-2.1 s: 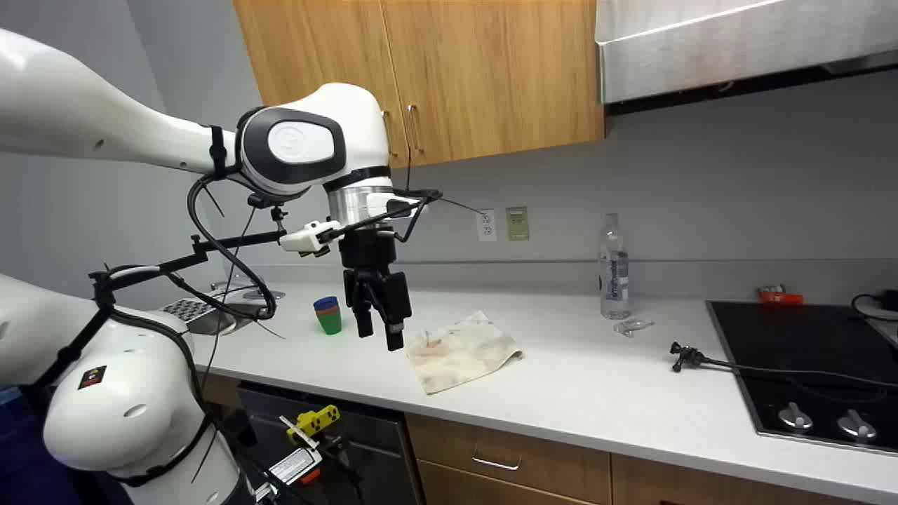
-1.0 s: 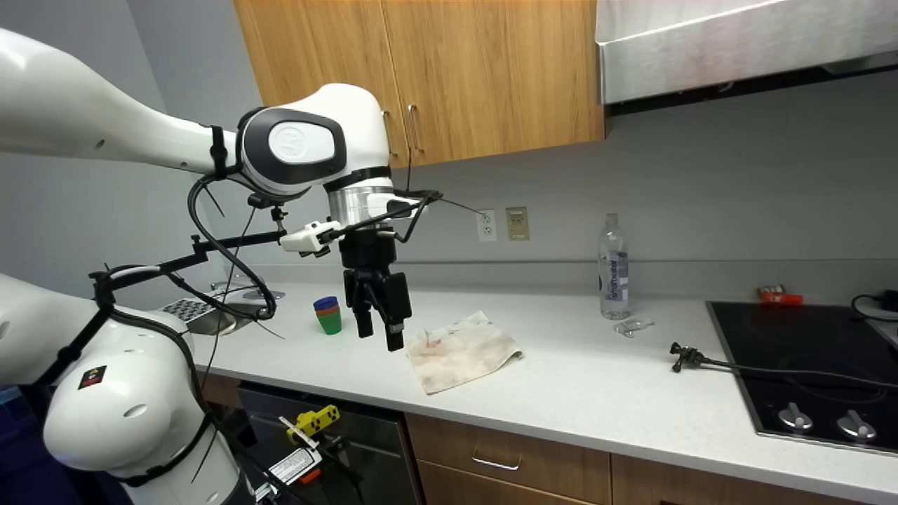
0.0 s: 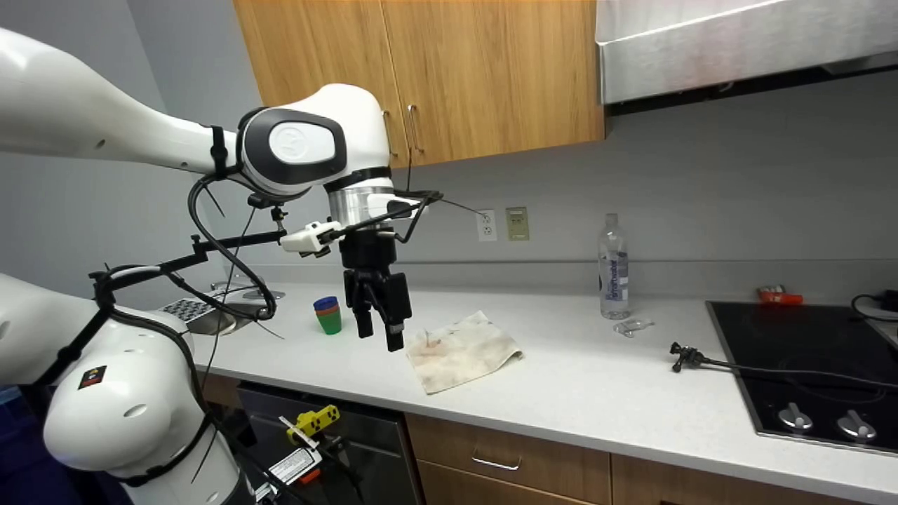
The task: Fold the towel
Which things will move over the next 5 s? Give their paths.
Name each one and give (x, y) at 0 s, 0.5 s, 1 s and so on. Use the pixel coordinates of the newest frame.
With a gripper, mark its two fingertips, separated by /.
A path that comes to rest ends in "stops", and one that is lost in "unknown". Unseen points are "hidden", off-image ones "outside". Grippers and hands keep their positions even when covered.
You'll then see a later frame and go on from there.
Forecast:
gripper: (397, 348)/(369, 337) (405, 343)/(375, 333) (427, 334)/(394, 327) (462, 329)/(428, 322) (463, 328)/(428, 322) (488, 311)/(452, 304) (491, 315)/(457, 305) (489, 318)/(457, 305) (502, 329)/(471, 312) (508, 338)/(479, 320) (508, 338)/(480, 320)

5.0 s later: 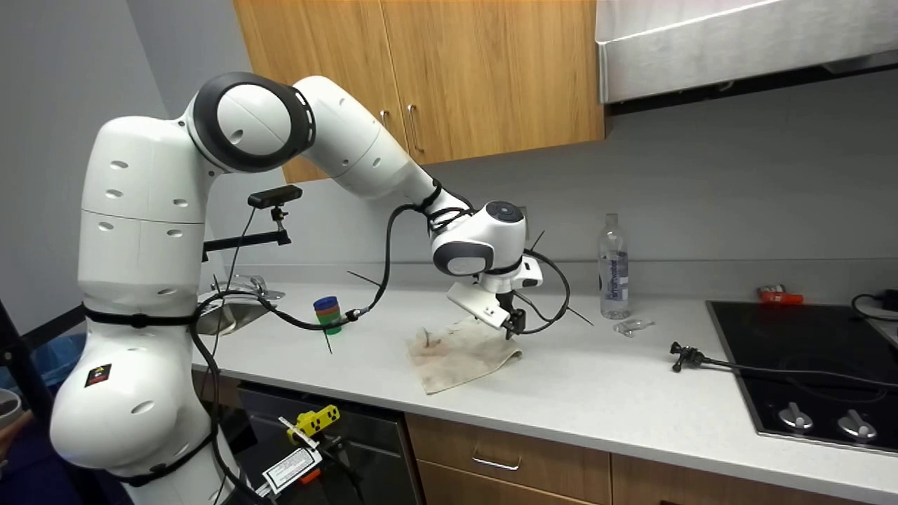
stained white towel: (462, 352) (462, 352) (462, 352) (462, 352) (462, 352) (461, 352) (460, 352) (457, 352) (452, 350) (445, 348) (441, 348)
gripper: (508, 338)/(480, 320) (512, 356)/(486, 334) (517, 360)/(493, 335) (525, 361)/(501, 337) (524, 356)/(503, 331) (513, 356)/(496, 329) (514, 349)/(503, 335) (500, 335)/(500, 335) (484, 330)/(483, 329) (442, 325)/(442, 324) (425, 326)/(425, 326)

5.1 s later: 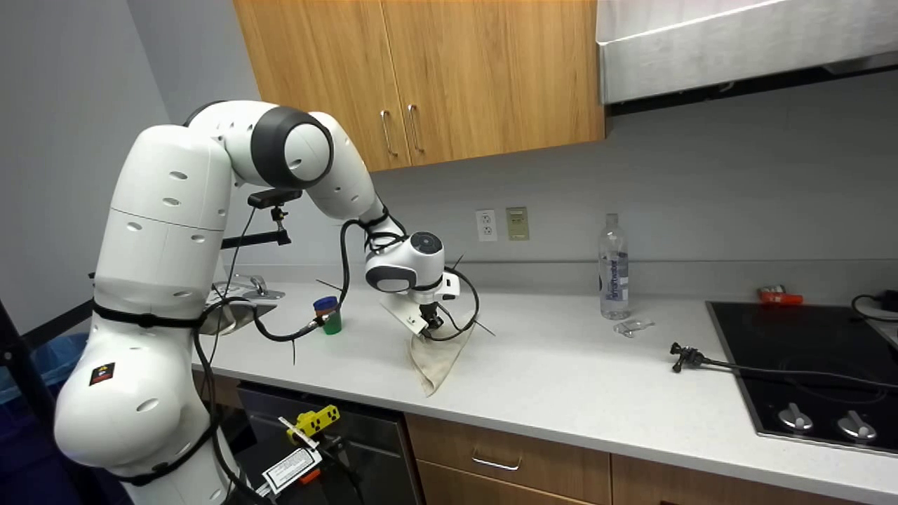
gripper: (423, 329)/(423, 329) (415, 346)/(409, 341) (418, 343)/(398, 329) (418, 350)/(394, 334) (403, 354)/(379, 338) (393, 351)/(369, 336) (397, 353)/(371, 340) (417, 346)/(387, 340) (438, 337)/(406, 334) (441, 341)/(410, 337) (444, 371)/(411, 368)

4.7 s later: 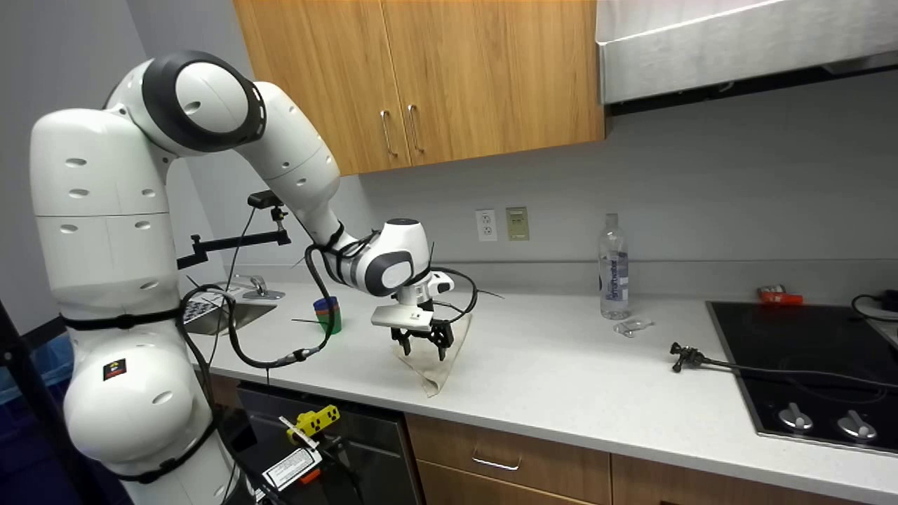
gripper: (442, 358)/(410, 353) (443, 374)/(412, 371) (432, 379)/(404, 375) (433, 380)/(404, 377) (436, 380)/(408, 378) (438, 376)/(410, 375) (438, 376)/(408, 375) (439, 377)/(409, 376) (439, 377)/(409, 376) (436, 378)/(409, 377) (422, 380)/(411, 379)

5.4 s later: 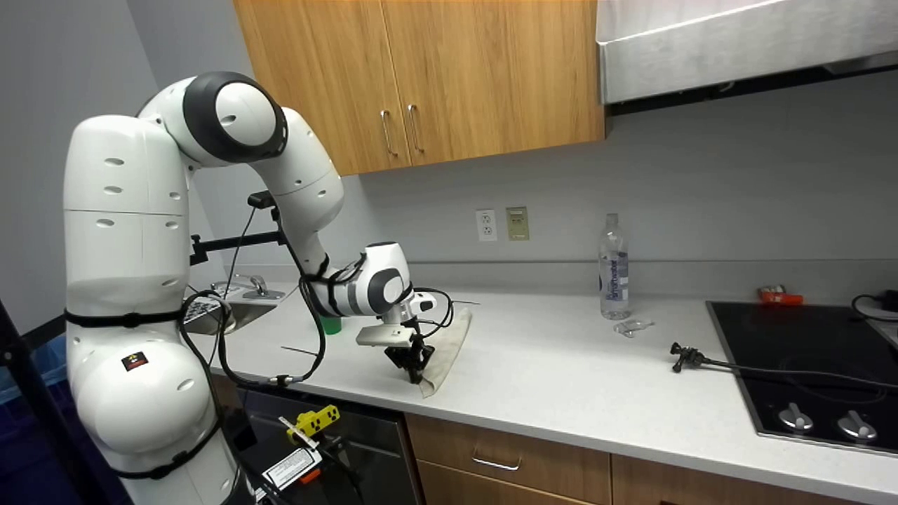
gripper: (419, 381)/(415, 380) (436, 382)/(414, 383) (448, 380)/(416, 384) (443, 382)/(418, 385) (430, 381)/(405, 382) (422, 379)/(396, 378) (424, 386)/(397, 385) (439, 387)/(405, 390) (446, 386)/(414, 392) (453, 379)/(421, 388) (448, 373)/(419, 378)

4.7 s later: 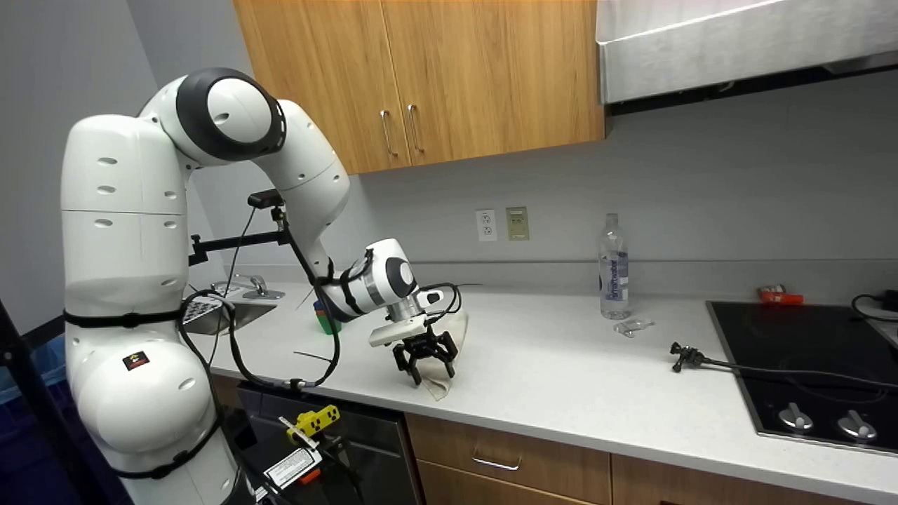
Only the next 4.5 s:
gripper: (451, 375)/(421, 382) (446, 375)/(418, 378) (440, 380)/(416, 380) (425, 380)/(419, 379) (414, 385)/(413, 385) (414, 398)/(413, 398) (476, 371)/(475, 372) (471, 352)/(470, 352) (453, 330)/(452, 330) (418, 332)/(417, 333)

